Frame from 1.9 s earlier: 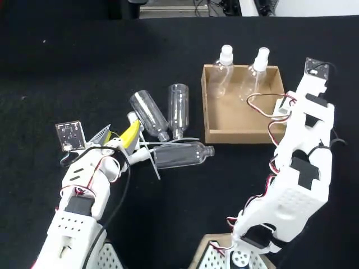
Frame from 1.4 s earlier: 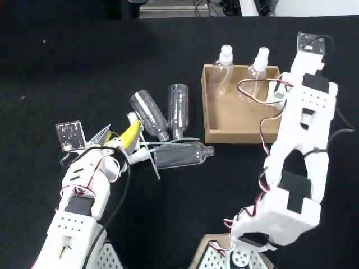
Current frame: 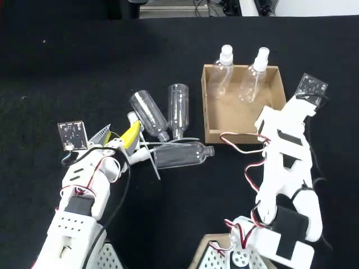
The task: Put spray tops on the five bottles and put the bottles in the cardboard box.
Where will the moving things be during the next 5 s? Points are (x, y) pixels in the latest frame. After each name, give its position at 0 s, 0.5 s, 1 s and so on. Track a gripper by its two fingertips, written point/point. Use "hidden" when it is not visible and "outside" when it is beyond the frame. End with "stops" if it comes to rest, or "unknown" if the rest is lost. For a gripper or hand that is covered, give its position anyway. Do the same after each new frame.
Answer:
right gripper: (284, 126)/(289, 128) (280, 124)/(286, 126) (277, 121)/(283, 123) (272, 119)/(278, 121) (266, 117)/(272, 119) (264, 116)/(269, 117) (266, 113)/(271, 115) (272, 109)/(277, 111) (268, 104)/(274, 104) (264, 101)/(270, 101) (262, 102)/(267, 101)

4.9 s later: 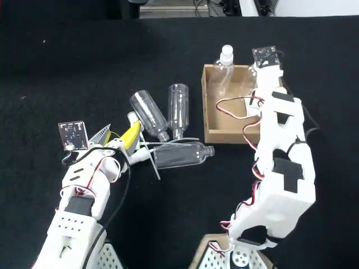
clear bottle with spray top: (254, 76) (254, 76) (253, 75) (252, 72) (252, 72) (252, 72) (252, 72) (251, 71) (247, 69) (247, 69) (244, 69)
right gripper: (262, 101)/(268, 101) (261, 102)/(267, 101) (258, 101)/(263, 100) (254, 99)/(259, 99) (263, 101)/(268, 101) (272, 103)/(278, 104) (266, 98)/(271, 101) (260, 97)/(265, 100) (255, 95)/(260, 98) (255, 95)/(260, 98) (252, 94)/(257, 97)

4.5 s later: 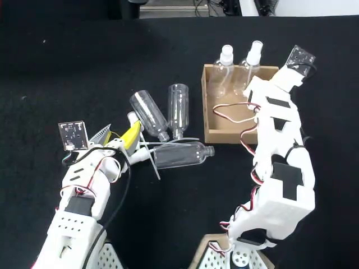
clear plastic bottle: (182, 155) (182, 155) (182, 155) (182, 155) (182, 157) (182, 160) (182, 163) (209, 151) (278, 157) (316, 167) (316, 172)
left gripper: (111, 124)/(139, 120) (111, 124)/(139, 120) (111, 124)/(139, 120) (101, 124)/(129, 118) (92, 124)/(120, 116) (85, 124)/(111, 114) (77, 124)/(103, 112) (78, 124)/(104, 112) stops
right gripper: (255, 95)/(260, 98) (252, 94)/(257, 97) (267, 105)/(272, 108) (257, 113)/(265, 113) (232, 132)/(242, 125) (206, 153)/(216, 140) (179, 175)/(190, 155) (208, 163)/(218, 143) (275, 168)/(289, 151) (311, 175)/(329, 165) (310, 177)/(328, 175)

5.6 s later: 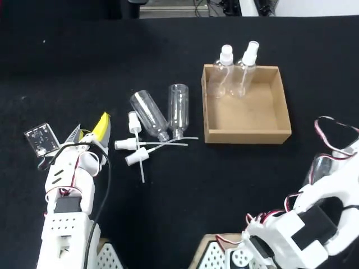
clear plastic bottle: (316, 179) (315, 179) (315, 179) (298, 179) (292, 168) (291, 171) (306, 176) (311, 178) stops
left gripper: (80, 124)/(106, 112) (89, 123)/(117, 115) (93, 123)/(120, 116) stops
right gripper: (309, 179)/(328, 186) (307, 178)/(328, 185) (308, 179)/(328, 187) (292, 182)/(315, 174) (286, 178)/(303, 147) (288, 180)/(307, 147) (292, 188)/(307, 163) (302, 190)/(309, 168) (315, 189)/(314, 166) (321, 188)/(316, 165) (319, 189)/(317, 165)

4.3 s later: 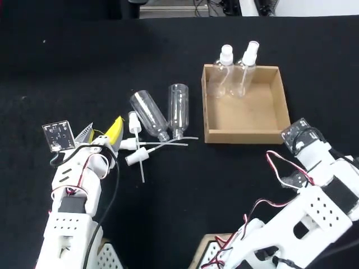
clear plastic bottle: (312, 177) (312, 177) (312, 177) (312, 177) (316, 177) (319, 176) (315, 174) (320, 165) (329, 141) (282, 123) (224, 125)
left gripper: (93, 123)/(120, 116) (93, 123)/(120, 116) (93, 123)/(120, 116) (93, 123)/(120, 116) (93, 123)/(120, 116) (93, 123)/(120, 116) (93, 123)/(120, 116) (93, 123)/(120, 116) (99, 124)/(127, 118) (102, 123)/(132, 121) (105, 123)/(133, 123)
right gripper: (323, 188)/(316, 165) (320, 189)/(317, 165) (317, 189)/(317, 166) (315, 189)/(317, 166) (316, 187)/(325, 170) (315, 185)/(333, 174) (310, 185)/(328, 174) (314, 175)/(332, 166) (321, 151)/(341, 144) (272, 136)/(294, 130) (215, 142)/(237, 133)

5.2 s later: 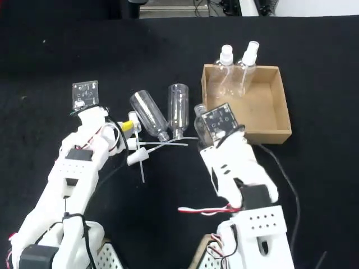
clear plastic bottle: (208, 130) (199, 137) (193, 145) (192, 147) stops
white spray top with tube: (137, 137) (133, 132) (130, 129) (130, 127) (126, 121) (105, 108) (63, 116) hidden hidden (8, 173) (8, 172)
white spray top with tube: (141, 143) (138, 144) (136, 145) (136, 145) (133, 146) (117, 151) stops
left gripper: (107, 123)/(134, 123) (111, 120)/(136, 119) (114, 116)/(138, 114) (116, 111)/(138, 113) (118, 109)/(133, 111) (98, 100)/(110, 100) (45, 120)/(57, 118) (13, 165)/(24, 161) (14, 185)/(24, 180) (8, 188)/(18, 183) (9, 188)/(19, 183)
right gripper: (201, 148)/(222, 138) (193, 156)/(214, 146) (187, 164)/(207, 153) (187, 166)/(206, 155) stops

